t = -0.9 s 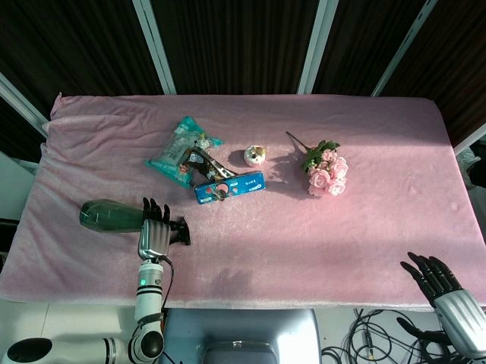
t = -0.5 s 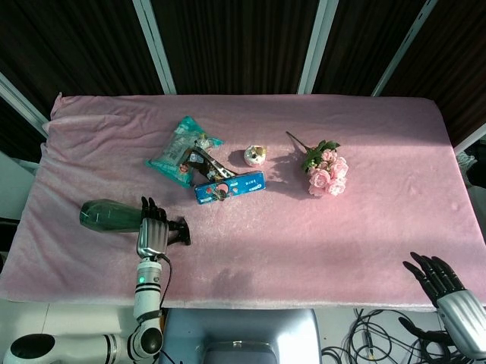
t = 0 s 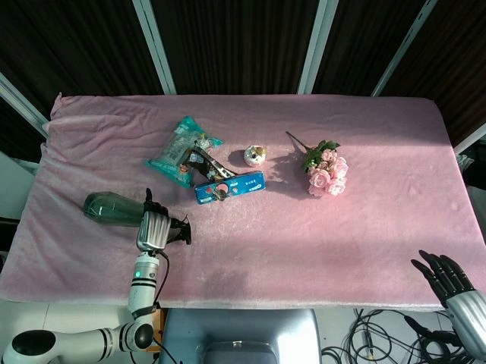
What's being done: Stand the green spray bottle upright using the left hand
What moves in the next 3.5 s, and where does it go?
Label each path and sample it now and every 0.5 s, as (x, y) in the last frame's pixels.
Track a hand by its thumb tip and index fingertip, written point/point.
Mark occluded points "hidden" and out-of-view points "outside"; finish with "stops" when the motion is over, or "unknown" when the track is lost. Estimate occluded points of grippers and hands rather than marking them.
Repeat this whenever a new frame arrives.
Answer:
green spray bottle: (132, 215) (148, 213) (152, 213) (146, 216) stops
left robot hand: (174, 233)/(165, 210) (163, 225)/(153, 199) (149, 220)/(142, 194) (142, 222)/(138, 197) (143, 225)/(140, 197) (140, 233)/(134, 194) (109, 247)/(104, 201) (69, 258)/(68, 216)
right robot hand: (405, 316)/(412, 261) (400, 316)/(406, 261) (398, 316)/(402, 261) (397, 316)/(401, 261) (395, 316)/(400, 261) (396, 316)/(400, 261) (394, 315)/(399, 261) (391, 314)/(395, 261)

